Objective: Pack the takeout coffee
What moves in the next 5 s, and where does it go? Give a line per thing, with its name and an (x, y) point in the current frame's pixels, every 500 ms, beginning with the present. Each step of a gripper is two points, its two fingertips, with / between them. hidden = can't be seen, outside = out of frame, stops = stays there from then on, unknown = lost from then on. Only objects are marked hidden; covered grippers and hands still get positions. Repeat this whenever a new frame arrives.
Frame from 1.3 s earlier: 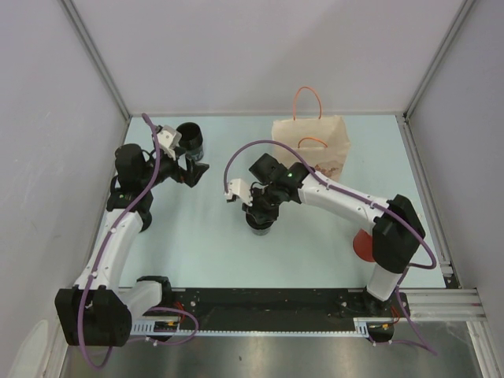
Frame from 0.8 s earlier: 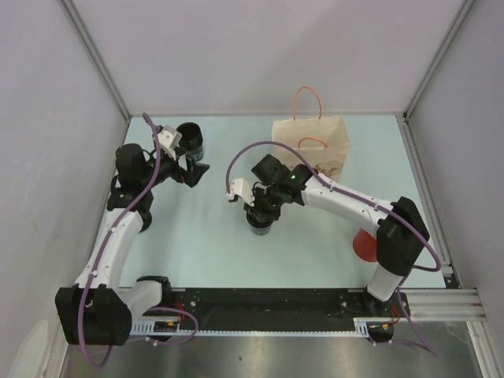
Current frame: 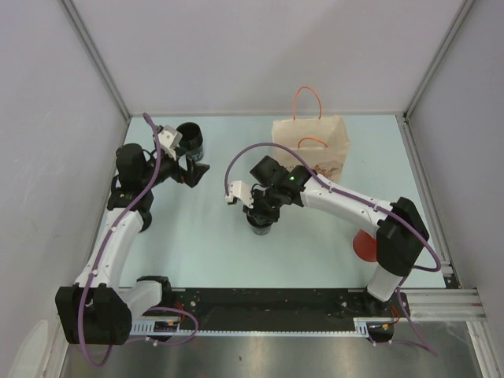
robot's left gripper: (187, 151)/(208, 165) (188, 152)/(209, 166) (189, 152)/(209, 166) (197, 158)/(214, 173) (235, 178)/(247, 194) (247, 192)/(256, 206) (251, 200)/(259, 214) (253, 202)/(261, 215) (256, 206)/(261, 216) (259, 209)/(262, 217) (260, 209)/(262, 217)
robot's right gripper: (259, 222)/(259, 222) (259, 223)/(259, 222) (258, 227)/(258, 219) (259, 217)/(262, 190) (281, 211)/(289, 187) (290, 217)/(298, 193) (290, 217)/(298, 194) (290, 218)/(298, 196) (286, 216)/(294, 196) (280, 207)/(285, 200) (279, 208)/(283, 204)

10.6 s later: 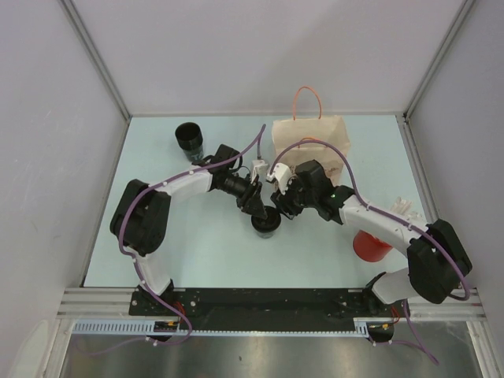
robot's right gripper: (276, 210)/(283, 199) (278, 216)/(286, 202) (280, 218)/(288, 204) (279, 217)/(286, 209) (279, 214)/(286, 208) (278, 213)/(283, 207) (276, 212)/(281, 205) (275, 210)/(280, 203) (285, 220)/(290, 213) (281, 218)/(286, 211) (280, 217)/(285, 211)

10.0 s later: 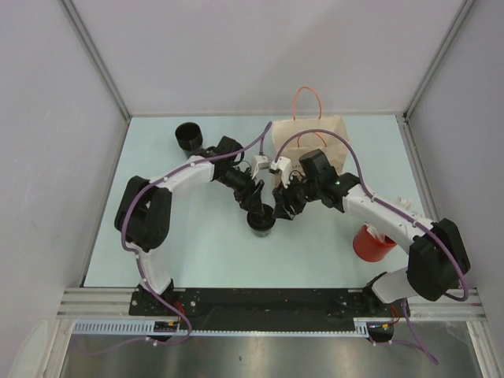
black lidded coffee cup: (261, 220) (261, 220) (260, 226) (257, 233) (255, 235) (256, 235) (257, 235) (257, 235) (257, 232) (254, 224) (249, 218)
robot's left gripper: (260, 203)/(264, 214) (263, 209)/(264, 217) (263, 215)/(262, 221) (259, 224)/(258, 230) (260, 208)/(260, 220) (256, 197)/(257, 213) (228, 195)/(234, 209) (224, 191)/(233, 204) stops
robot's right gripper: (273, 215)/(279, 205) (282, 218)/(288, 205) (284, 217)/(290, 205) (284, 217)/(291, 204) (283, 217)/(290, 205) (278, 218)/(285, 208) (272, 228)/(274, 215) (263, 246)/(261, 232) (260, 246)/(258, 238) (255, 238)/(255, 237) (240, 221)/(240, 221)

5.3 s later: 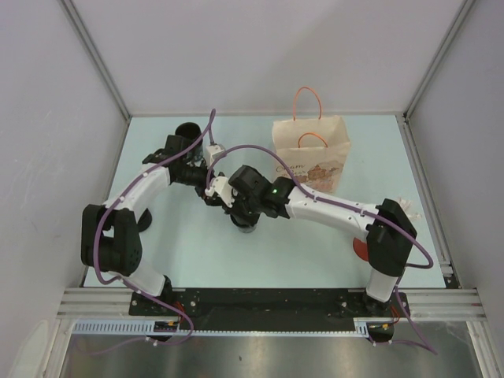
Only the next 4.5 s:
robot's left gripper: (222, 190)/(231, 203) (221, 189)/(231, 202) (221, 189)/(231, 202) (223, 189)/(231, 204) (234, 195)/(242, 211) (239, 195)/(247, 211) (243, 198)/(250, 214) (242, 200)/(250, 216) (243, 201)/(250, 216) (245, 204)/(250, 216)
robot's right gripper: (240, 220)/(240, 220) (241, 222)/(242, 221) (241, 223)/(243, 218) (247, 199)/(257, 183) (273, 212)/(282, 203) (270, 213)/(276, 208) (265, 214)/(271, 210) (263, 214)/(269, 210) (261, 215)/(266, 212) (259, 212)/(264, 209)

